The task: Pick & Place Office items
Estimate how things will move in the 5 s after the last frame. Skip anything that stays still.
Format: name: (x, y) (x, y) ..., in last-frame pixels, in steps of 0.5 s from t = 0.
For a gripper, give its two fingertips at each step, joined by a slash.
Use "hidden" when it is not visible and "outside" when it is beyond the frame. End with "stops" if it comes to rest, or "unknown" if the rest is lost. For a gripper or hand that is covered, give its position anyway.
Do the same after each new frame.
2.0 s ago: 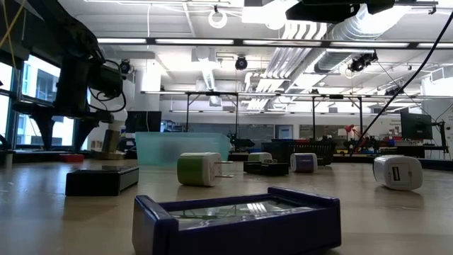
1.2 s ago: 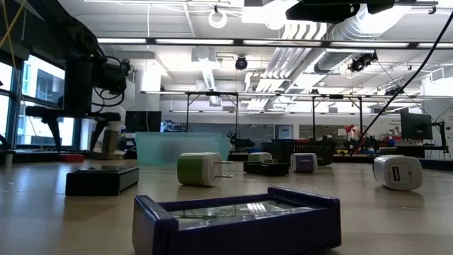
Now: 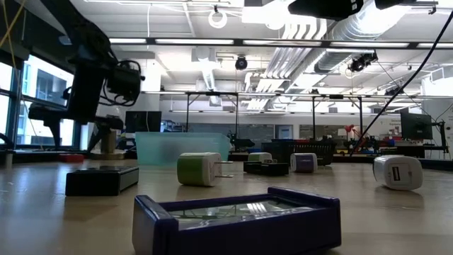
small red box: (71, 158) (71, 158) (71, 158) (71, 158) (71, 158) (71, 157) (70, 153) (69, 149) (84, 129) (136, 80) hidden
robot's left gripper: (58, 147)/(87, 149) (66, 139)/(94, 140) (68, 137)/(96, 138) (55, 147)/(86, 147) (50, 156)/(81, 158) (56, 156)/(79, 157) (61, 156)/(77, 157) (60, 148)/(76, 150) (78, 130)/(93, 131) (131, 86)/(141, 81) outside
robot's right gripper: outside/(289, 12) outside/(289, 12) outside/(289, 12) outside/(290, 11) outside/(290, 10) outside/(290, 10) outside/(290, 11) outside/(290, 11) outside/(290, 11) outside outside

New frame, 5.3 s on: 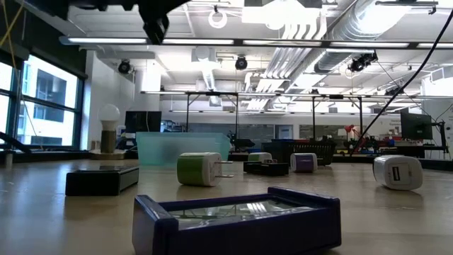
small red box: hidden (216, 5) (225, 6) (237, 4) (239, 3) (241, 6) (260, 35) (306, 79) (317, 90) (309, 102) (303, 119)
robot's left gripper: outside (214, 28)/(210, 3) (226, 15)/outside (234, 16)/outside (233, 18)/outside (235, 19)/outside (239, 36)/(223, 1) (227, 85)/(225, 74) (195, 81)/(197, 81) (175, 77)/(172, 77) (173, 79)/(170, 79)
robot's right gripper: outside outside outside outside outside outside (269, 24)/(266, 25) (307, 70)/(307, 70) (317, 84)/(319, 84) (308, 100)/(310, 100) (302, 112)/(304, 112)

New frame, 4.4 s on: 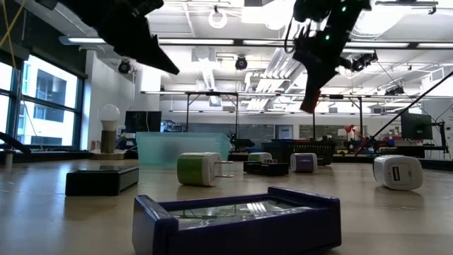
small red box: (311, 99) (304, 115) (303, 129) (306, 134) (307, 134) (307, 133) (300, 132) (292, 131) (290, 132) (291, 142) (291, 145)
robot's left gripper: (178, 73)/(176, 71) (173, 79)/(170, 79) (171, 81)/(169, 81) (170, 83)/(167, 82) stops
robot's right gripper: (307, 93)/(310, 93) (304, 111)/(306, 110) (301, 125)/(304, 125) (299, 128)/(302, 128) (312, 129)/(313, 128) (306, 127)/(305, 126) (299, 127)/(298, 126) (290, 127)/(289, 126) (288, 129)/(287, 128) (287, 141)/(286, 140) (288, 141)/(286, 140)

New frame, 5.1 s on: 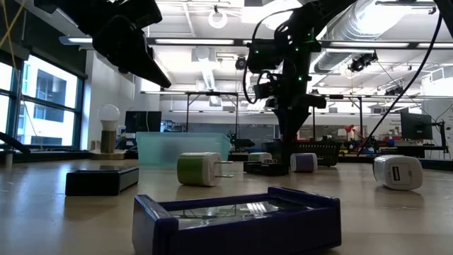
robot's right gripper: (288, 141)/(286, 140) (287, 141)/(285, 140) (285, 140)/(283, 140) (285, 140)/(283, 140) (283, 140)/(281, 139) (283, 140)/(279, 138) (277, 137)/(272, 133) (270, 109)/(268, 105) (332, 67)/(331, 78) (389, 47)/(380, 62) (391, 39)/(377, 64)

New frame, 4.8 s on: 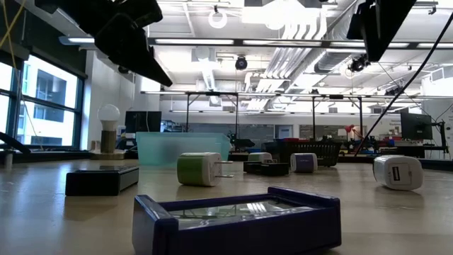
gray multi-port USB charger: hidden hidden hidden hidden hidden hidden hidden hidden (391, 7) (330, 14) (280, 16)
robot's left gripper: (171, 84)/(169, 83) (171, 90)/(169, 90) (176, 88)/(174, 87) (178, 85)/(177, 83) (183, 80)/(183, 76) (185, 79)/(185, 76) (187, 76)/(187, 73) (191, 66)/(186, 67) (200, 18)/(180, 42) outside/(205, 23) outside/(219, 7)
robot's right gripper: (385, 42)/(376, 60) (438, 25)/(413, 65) outside outside outside outside outside outside outside/(442, 57) (336, 1)/(305, 44) (289, 4)/(261, 38)

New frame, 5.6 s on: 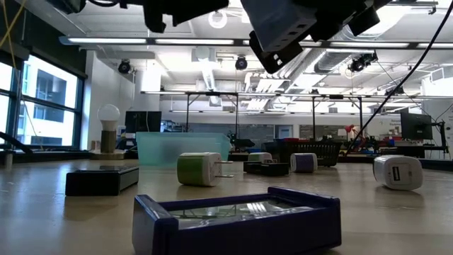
gray multi-port USB charger: (277, 13) (277, 13) (277, 17) (282, 21) (282, 25) (280, 29) (278, 31) (269, 37) (231, 59) (194, 92) (176, 123)
robot's left gripper: outside outside/(204, 3) outside/(220, 5) (293, 4)/(260, 31) outside/(260, 16) (297, 8)/(268, 31) (291, 15)/(276, 26) (283, 20)/(266, 31) (224, 35)/(213, 37) (200, 91)/(197, 89) (182, 122)/(180, 121)
robot's right gripper: (287, 0)/(258, 34) (287, 1)/(258, 35) (287, 6)/(259, 39) (291, 12)/(263, 44) (291, 16)/(263, 47) (286, 23)/(261, 52) (287, 28)/(262, 57) (304, 49)/(260, 93) (300, 72)/(281, 99) (315, 64)/(290, 92) (317, 64)/(291, 91)

